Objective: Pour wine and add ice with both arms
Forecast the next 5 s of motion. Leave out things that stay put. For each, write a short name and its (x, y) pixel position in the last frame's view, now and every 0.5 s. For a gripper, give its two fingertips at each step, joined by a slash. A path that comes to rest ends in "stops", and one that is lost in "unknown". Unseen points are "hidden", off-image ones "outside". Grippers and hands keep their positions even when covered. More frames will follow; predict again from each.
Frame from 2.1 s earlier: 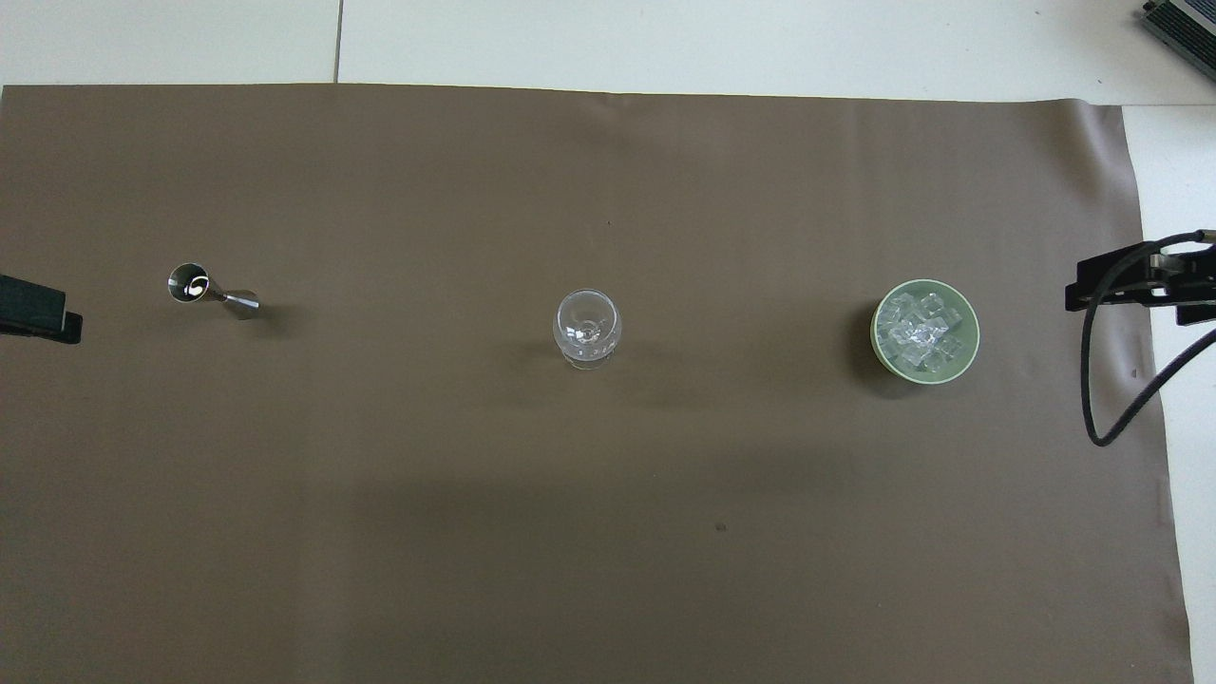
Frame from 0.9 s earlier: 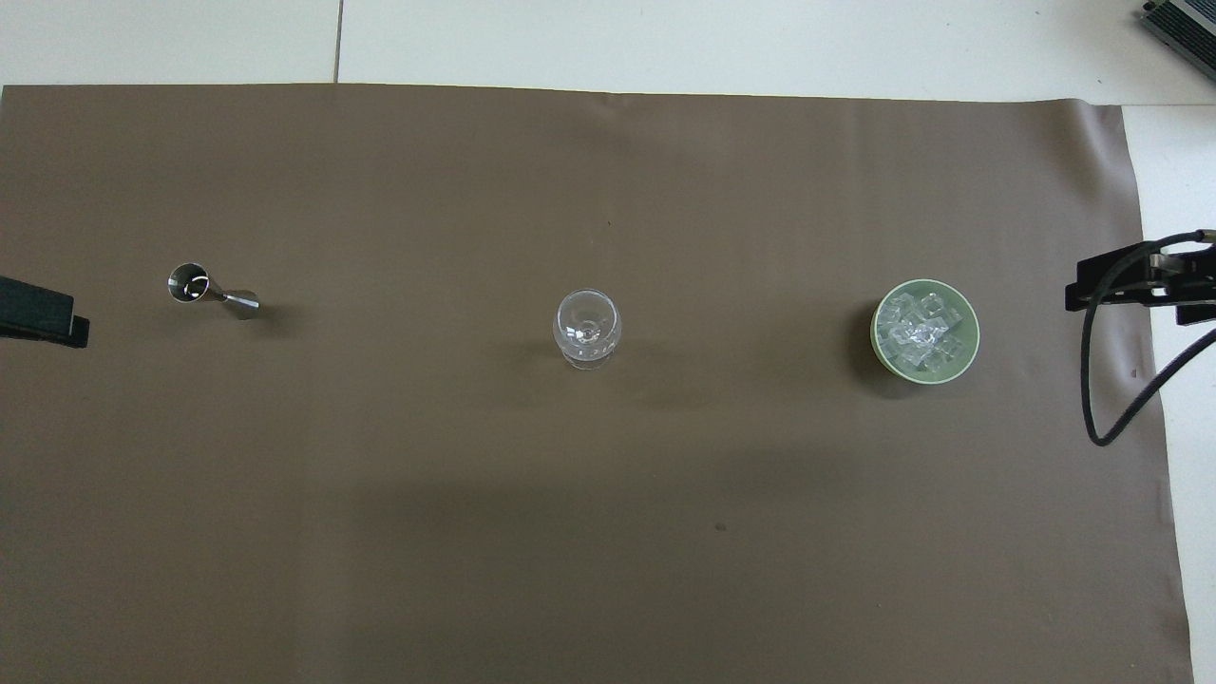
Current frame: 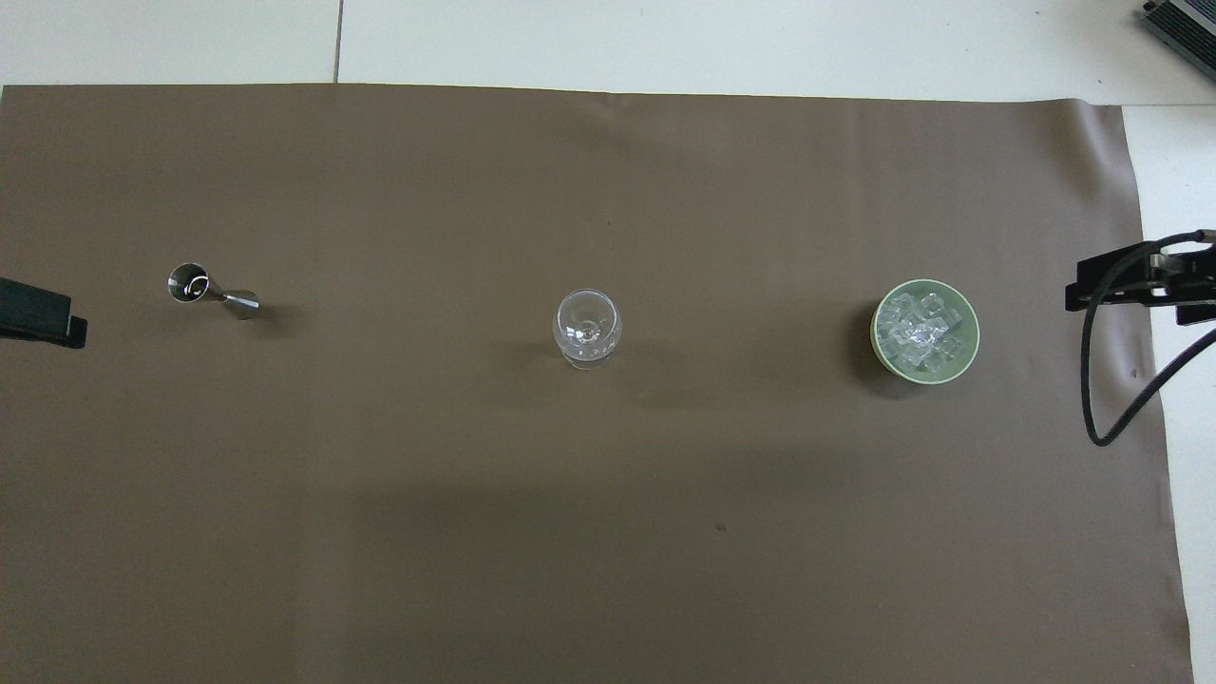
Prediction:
robot's left gripper: (71, 333)/outside (71, 331)/outside (63, 330)/outside (65, 306)/outside (71, 304)/outside (119, 260)/(13, 266) (135, 219)/(40, 230) (118, 210)/(28, 227) (122, 222)/(35, 241) (98, 207)/(26, 247) (100, 204)/(36, 256)

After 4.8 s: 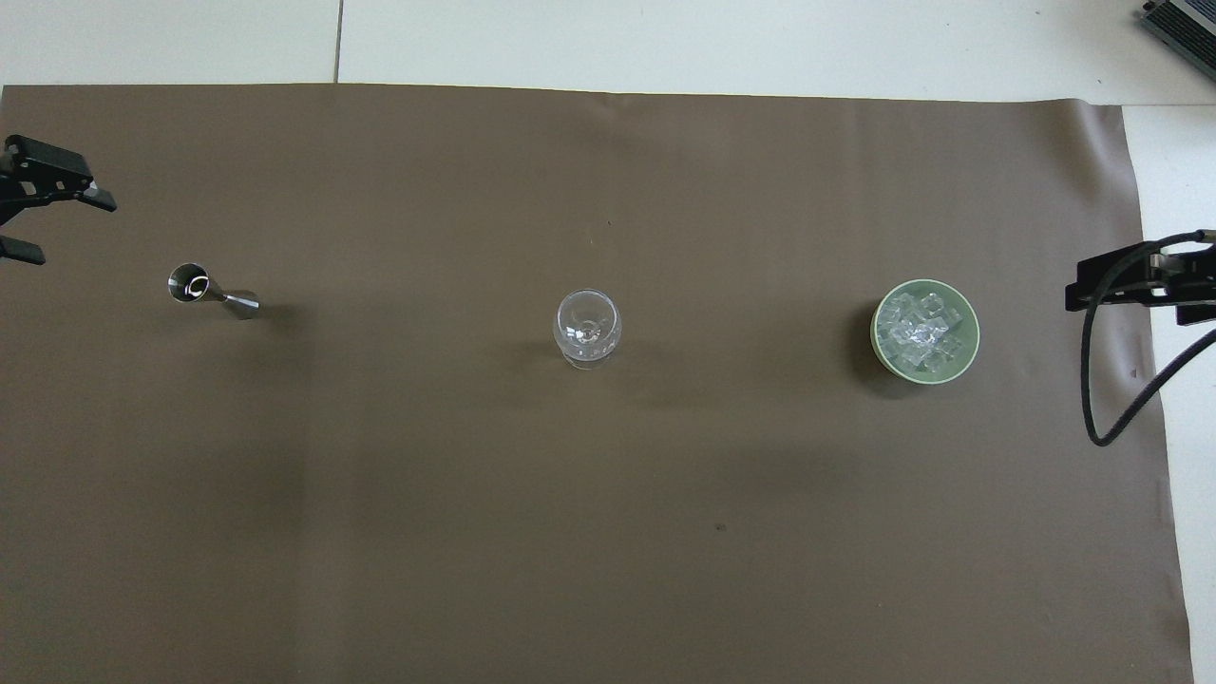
robot's left gripper: (104, 203)/(38, 253) (87, 212)/(34, 275) (97, 224)/(70, 300) (102, 241)/(96, 319) (104, 241)/(111, 318) (107, 255)/(123, 325) (156, 267)/(171, 331) (168, 263)/(189, 323) (199, 261)/(219, 320) (212, 264)/(228, 314) (219, 272)/(230, 304)

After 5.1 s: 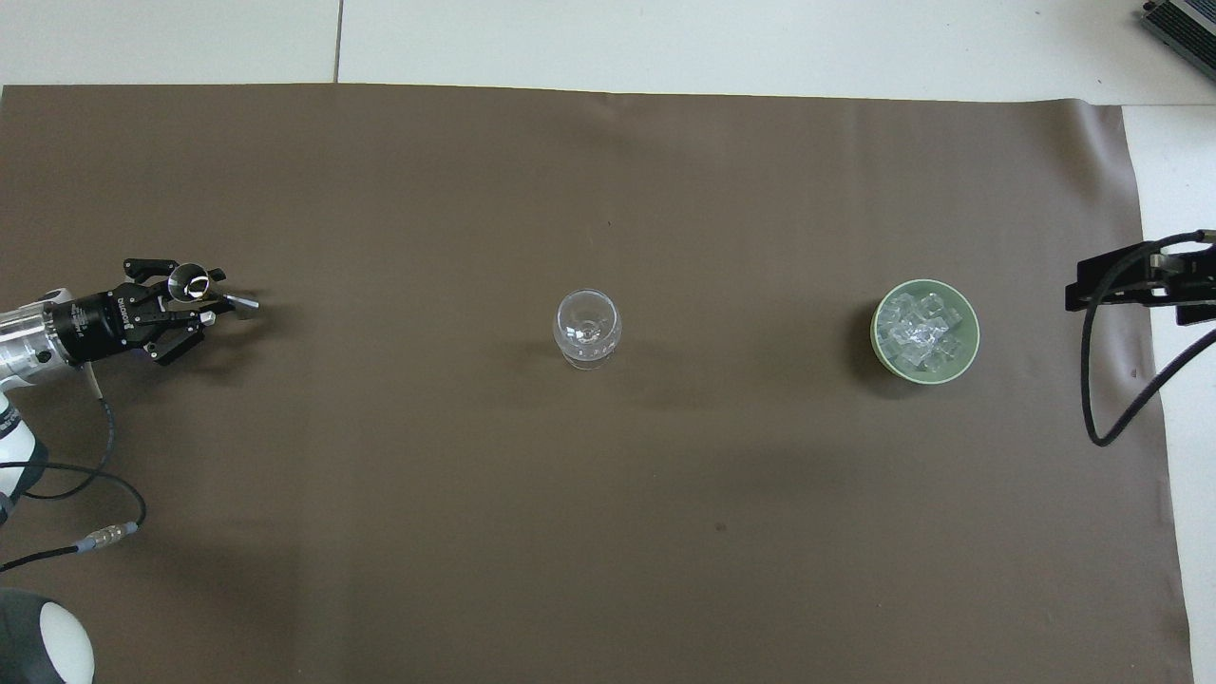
steel jigger: (211, 291) (209, 288) (207, 282) (207, 270) (229, 255) (276, 233) (331, 213) (396, 206) (448, 219) (494, 248) (532, 272)
robot's left gripper: (220, 272)/(230, 304) (224, 282)/(229, 296) (219, 280)/(224, 294) (216, 266)/(221, 281) (244, 252)/(247, 269) (286, 227)/(289, 244) (346, 208)/(349, 226) (408, 205)/(411, 223) (453, 215)/(456, 233) (492, 246)/(495, 265) (525, 267)/(526, 286)

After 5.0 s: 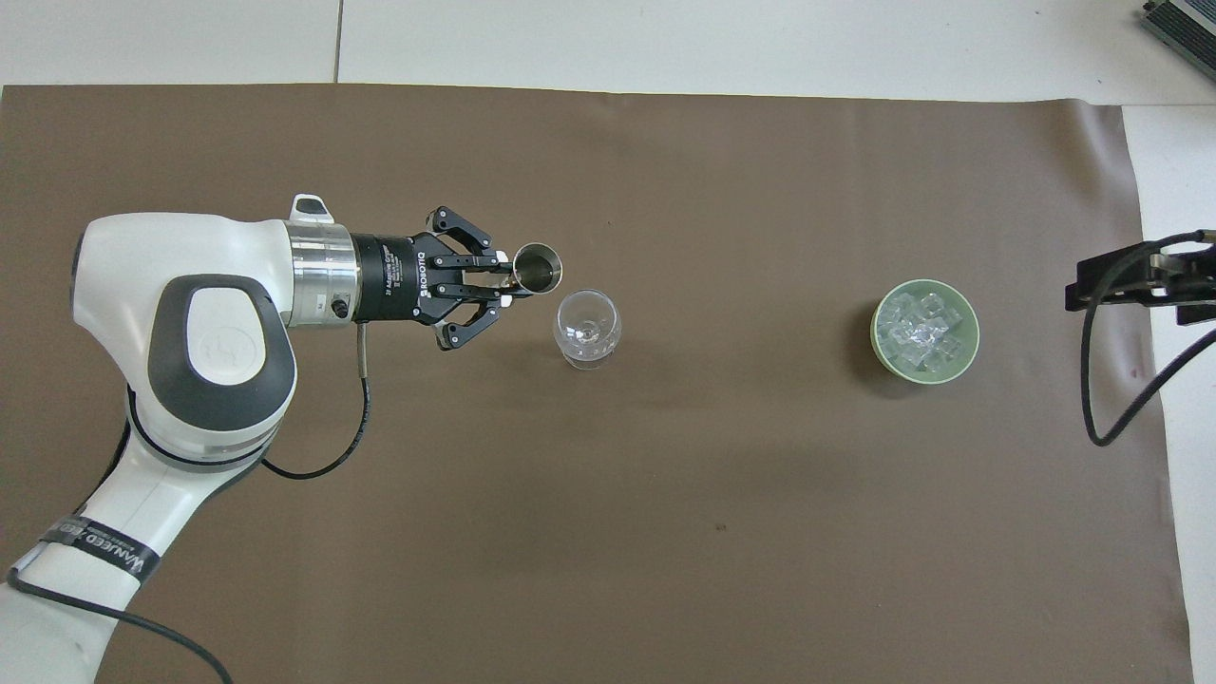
steel jigger: (532, 272) (535, 290) (533, 296) (534, 290) (538, 290) (536, 283) (538, 282) (542, 275) (542, 262) (546, 257) (554, 258)
robot's left gripper: (523, 266)/(525, 285) (528, 282)/(529, 300) (526, 284)/(525, 302) (527, 272)/(526, 291) (531, 267)/(528, 286) (526, 259)/(521, 277) (527, 258)/(521, 275) (536, 251)/(529, 267) (539, 239)/(529, 253) (543, 239)/(531, 251) (556, 243)/(542, 254)

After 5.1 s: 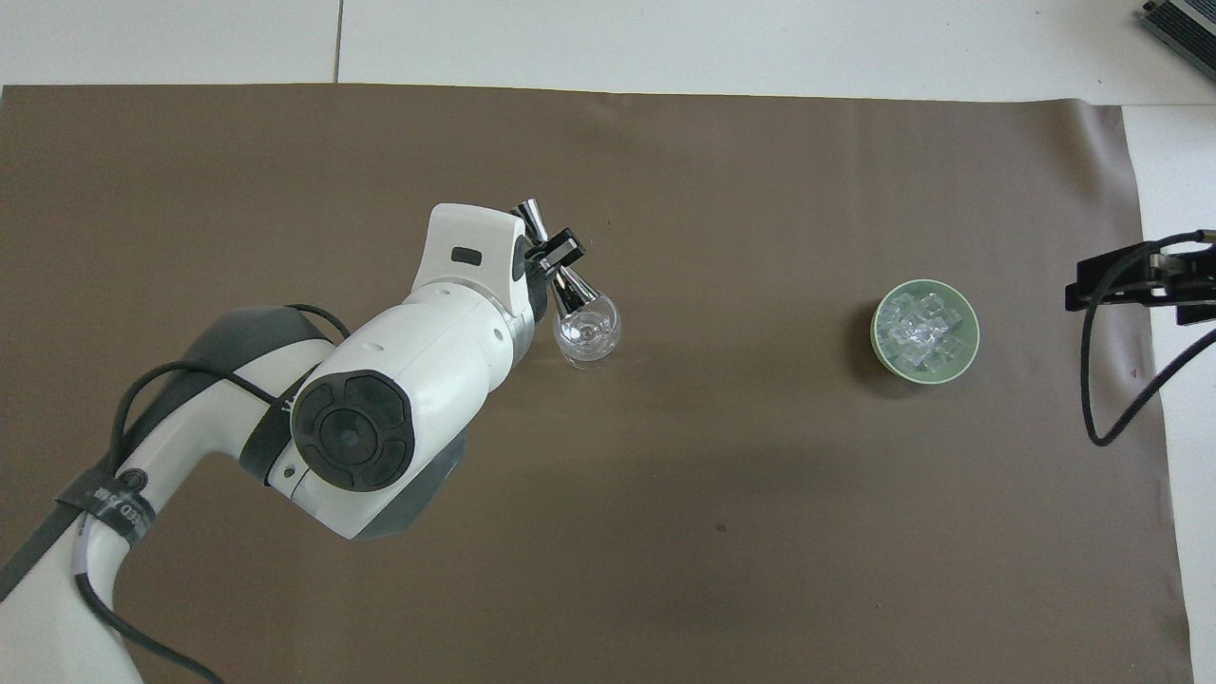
steel jigger: (557, 258) (561, 257) (562, 259) (549, 261) (488, 239) (387, 204) (301, 194) (260, 207) (242, 252) (233, 286) (238, 304)
robot's left gripper: (557, 243)/(543, 254) (561, 243)/(547, 254) (562, 245)/(549, 257) (551, 244)/(541, 259) (477, 212)/(472, 230) (386, 191)/(387, 210) (299, 191)/(303, 209) (273, 209)/(278, 224) (253, 243)/(259, 256) (243, 283)/(251, 294) (249, 297)/(257, 309)
robot's right gripper: (1177, 311)/(1073, 298) (1177, 311)/(1073, 298) (1177, 311)/(1073, 298) (1177, 311)/(1073, 298) (1177, 311)/(1073, 298) (1177, 311)/(1073, 298) (1180, 312)/(1075, 299) (1085, 297)/(994, 297) (1028, 316)/(948, 332) (997, 316)/(925, 341) (963, 307)/(899, 336)

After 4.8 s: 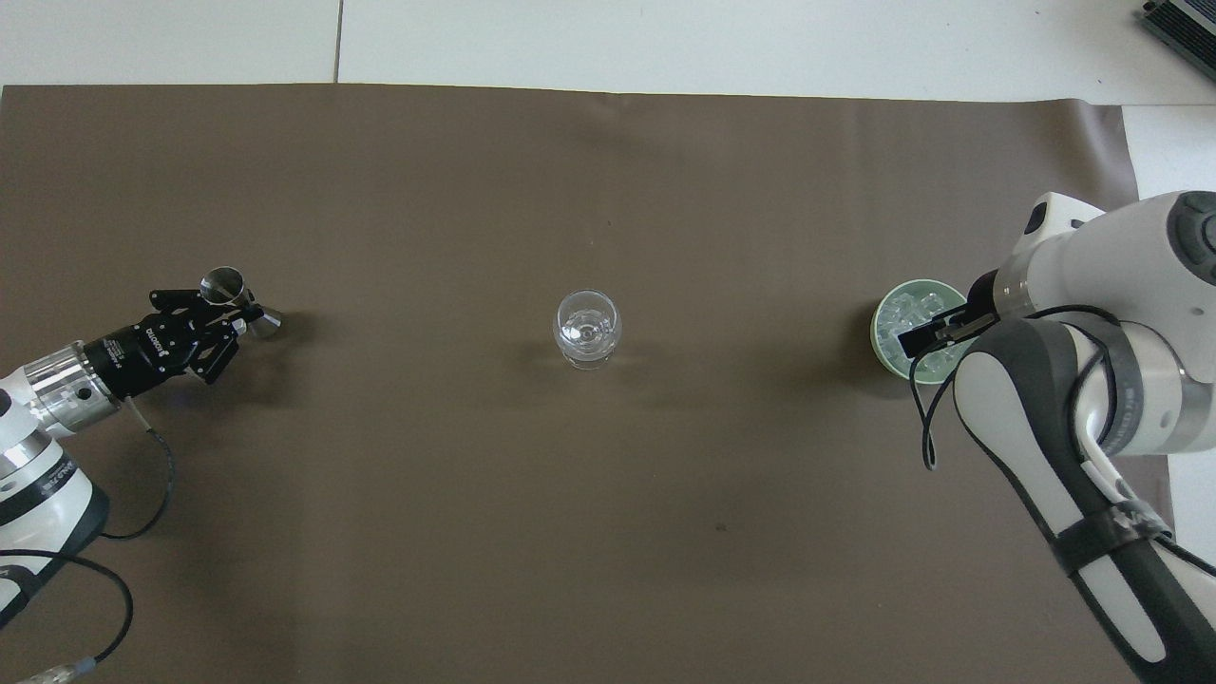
robot's left gripper: (249, 294)/(257, 305) (248, 303)/(257, 316) (204, 292)/(239, 338) (193, 286)/(231, 343) (154, 246)/(182, 317) (105, 204)/(118, 285) (62, 162)/(59, 250) (59, 140)/(40, 228) (47, 147)/(1, 224) (35, 210)/outside (87, 270)/outside
robot's right gripper: (973, 312)/(907, 340) (955, 312)/(894, 342) (950, 320)/(898, 347) (945, 330)/(906, 349) (943, 334)/(911, 349) (943, 332)/(912, 347) (943, 330)/(911, 345) (941, 321)/(910, 336) (928, 323)/(903, 334) (924, 323)/(907, 331) (942, 304)/(923, 309)

